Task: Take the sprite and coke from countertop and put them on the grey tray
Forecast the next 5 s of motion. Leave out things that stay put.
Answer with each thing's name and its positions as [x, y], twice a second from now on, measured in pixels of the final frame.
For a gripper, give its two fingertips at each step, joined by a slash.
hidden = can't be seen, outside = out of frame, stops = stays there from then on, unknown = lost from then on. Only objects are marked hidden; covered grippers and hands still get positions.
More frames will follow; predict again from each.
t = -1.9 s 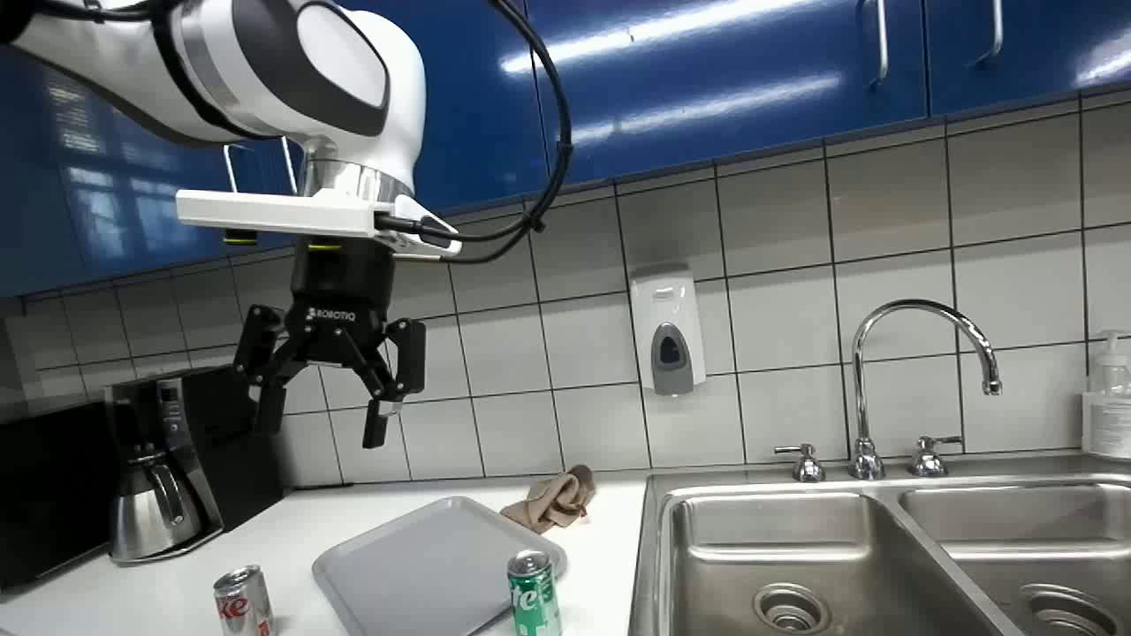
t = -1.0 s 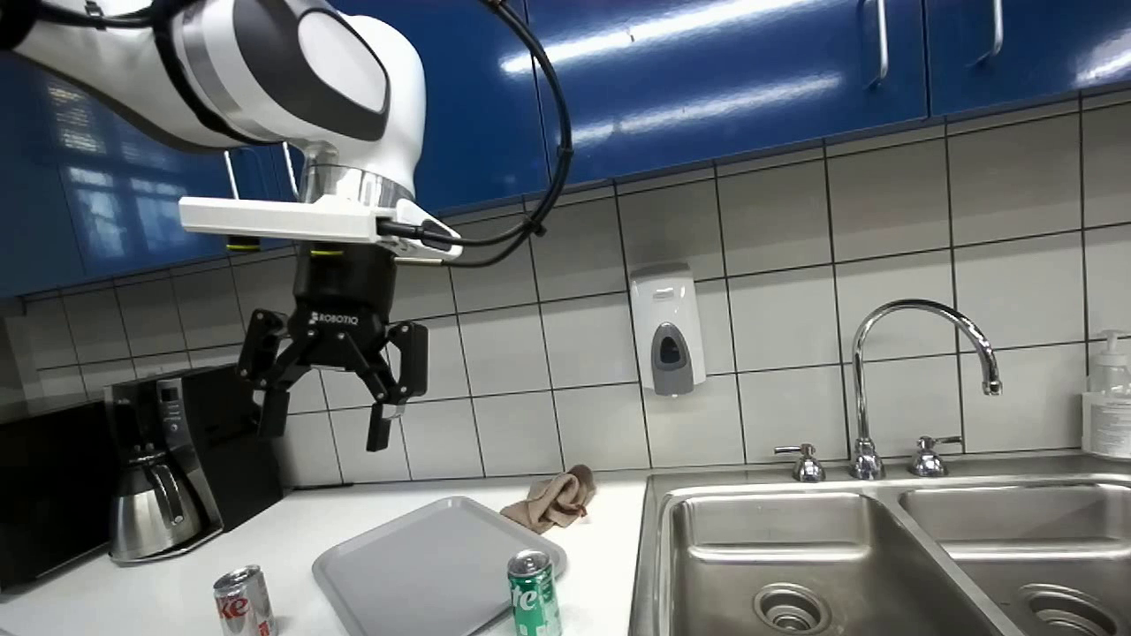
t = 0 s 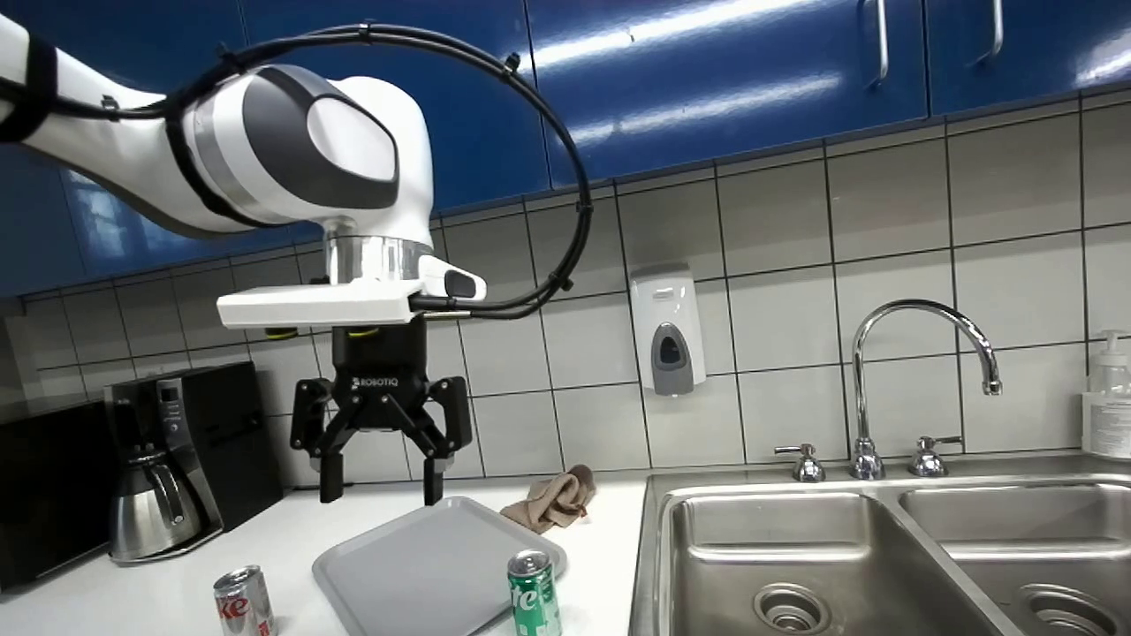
gripper: [435, 502]/[339, 503] [464, 548]/[370, 550] [493, 578]/[405, 577] [508, 602]/[426, 601] [513, 629]/[435, 626] outside/[449, 634] [539, 627]/[468, 624] [553, 617]/[484, 614] [553, 611]/[487, 609] [558, 606]/[495, 605] [561, 602]/[500, 602]

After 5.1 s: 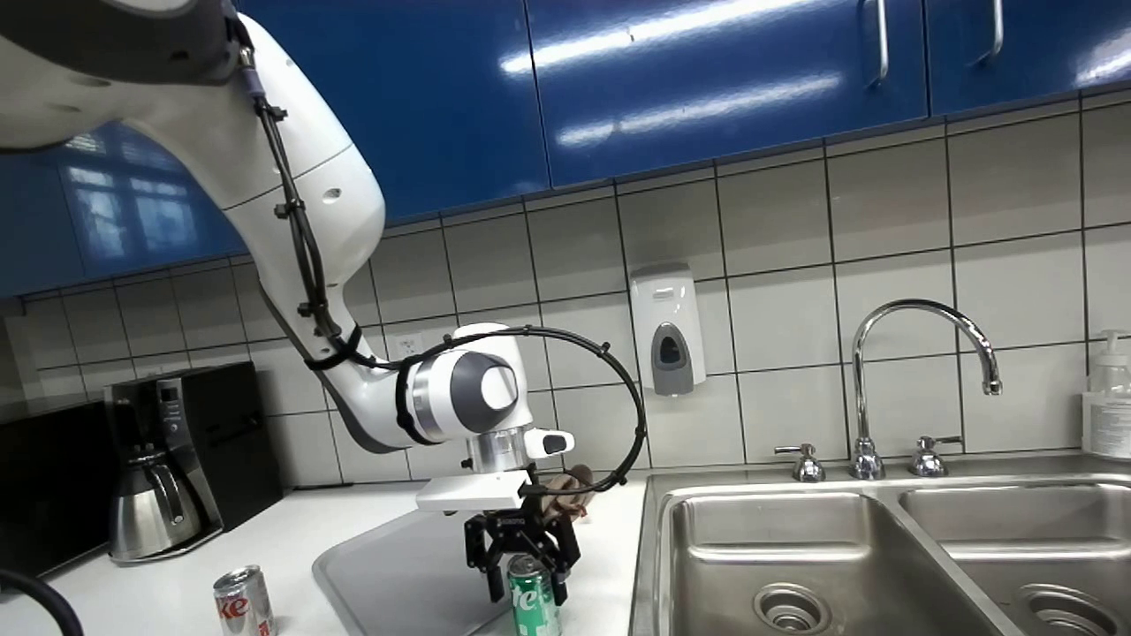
green Sprite can: [534, 601] [532, 599] [530, 597] [533, 581] [528, 555] [513, 542] [492, 534] [474, 538] [466, 552] [465, 565] [469, 568]
gripper: [561, 602]/[500, 602] [562, 604]/[505, 604] [556, 606]/[514, 606] [558, 589]/[517, 588] [556, 558]/[516, 558] [536, 547]/[497, 547] [514, 538]/[476, 539] [497, 541]/[459, 544] [488, 556]/[450, 559] [487, 566]/[449, 570] [493, 564]/[444, 569]

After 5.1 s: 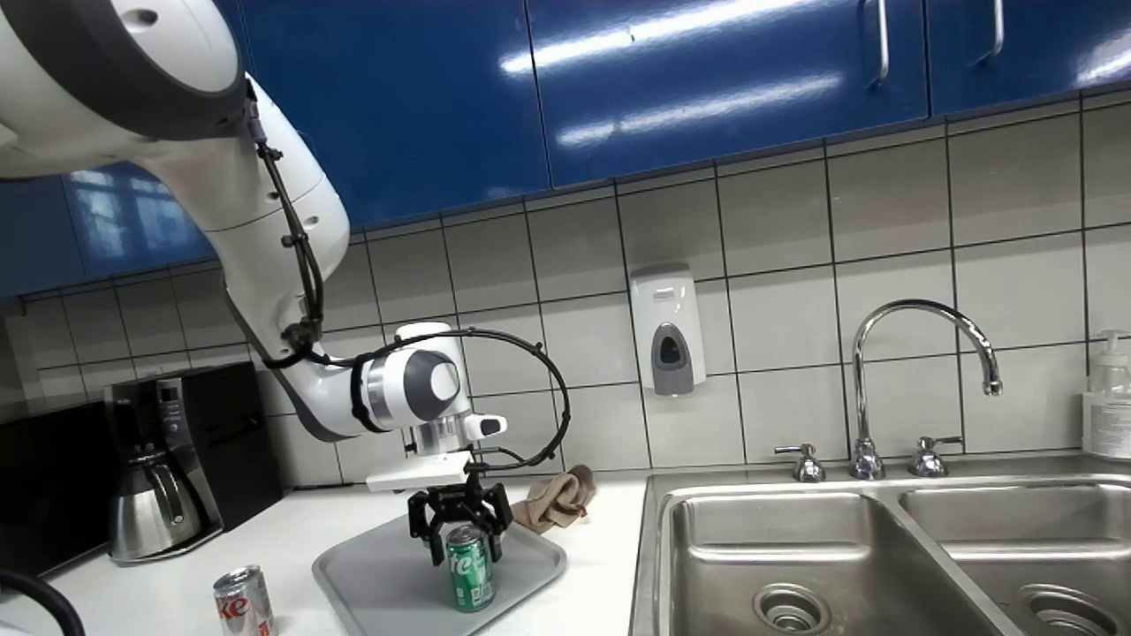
gripper: [496, 559]/[442, 565] [498, 542]/[444, 548] [496, 511]/[443, 518] [469, 493]/[414, 498] [426, 477]/[368, 482] [413, 479]/[354, 484] [413, 480]/[354, 485] [382, 470]/[323, 479] [343, 465]/[281, 477] [293, 473]/[230, 486] [277, 498]/[210, 513]

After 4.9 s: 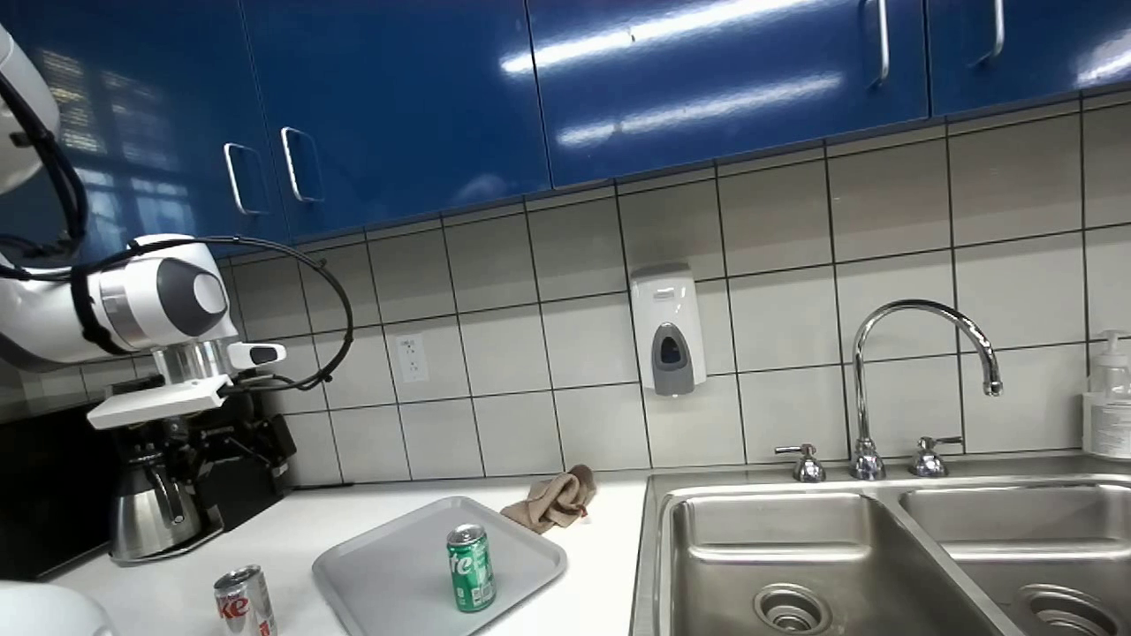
gripper: [279, 491]/[213, 506] [270, 509]/[203, 524] [267, 520]/[200, 534] [268, 526]/[203, 539] [263, 538]/[197, 551] [260, 553]/[193, 567] [267, 568]/[199, 583] [271, 582]/[203, 596] [273, 593]/[206, 607] [270, 603]/[216, 614] [267, 604]/[223, 613]

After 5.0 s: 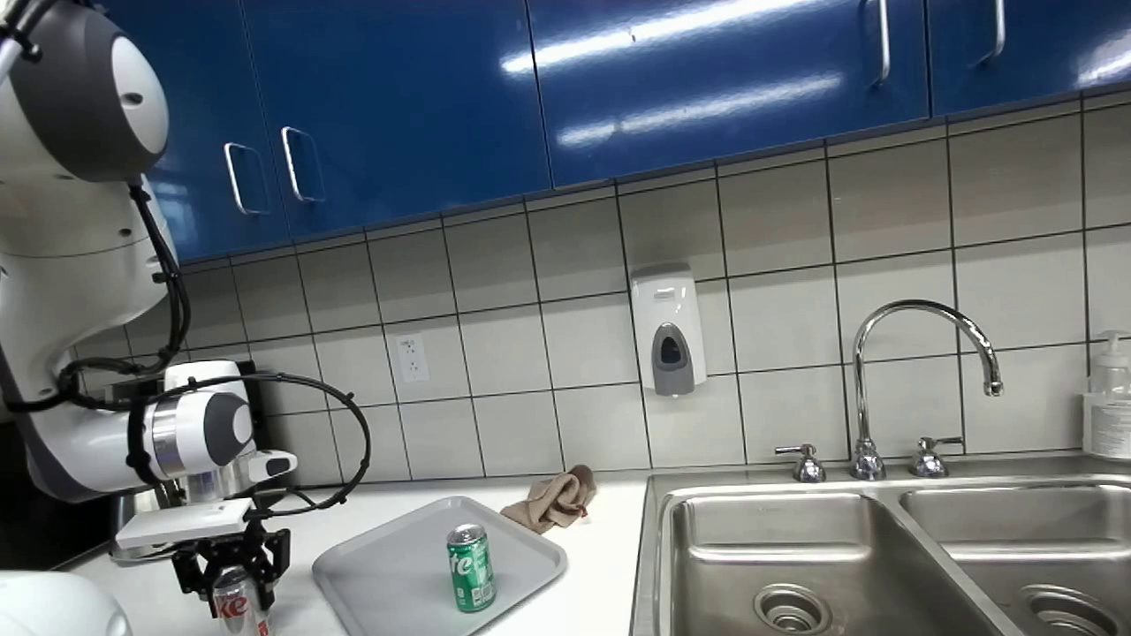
silver Diet Coke can: [242, 608] [244, 595] [250, 575] [267, 560] [293, 551] [317, 549] [337, 550] [349, 554] stops
gripper: [267, 604]/[223, 613] [270, 591]/[226, 600] [272, 567]/[229, 575] [289, 554]/[248, 563] [316, 545]/[276, 553] [339, 544]/[302, 551] [361, 544]/[324, 551] [371, 550]/[336, 556] [381, 544]/[332, 552] [384, 531]/[332, 540] [387, 501]/[336, 513]

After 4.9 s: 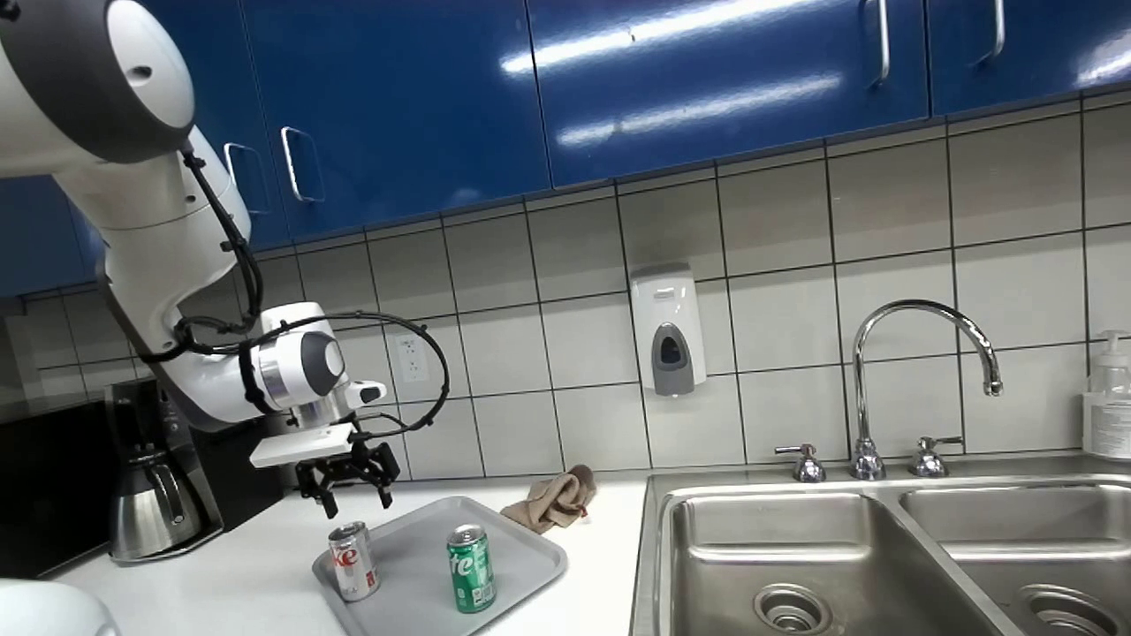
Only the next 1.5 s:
gripper: [387, 505]/[336, 516] [387, 476]/[337, 491] [380, 469]/[329, 487] [353, 467]/[301, 486]

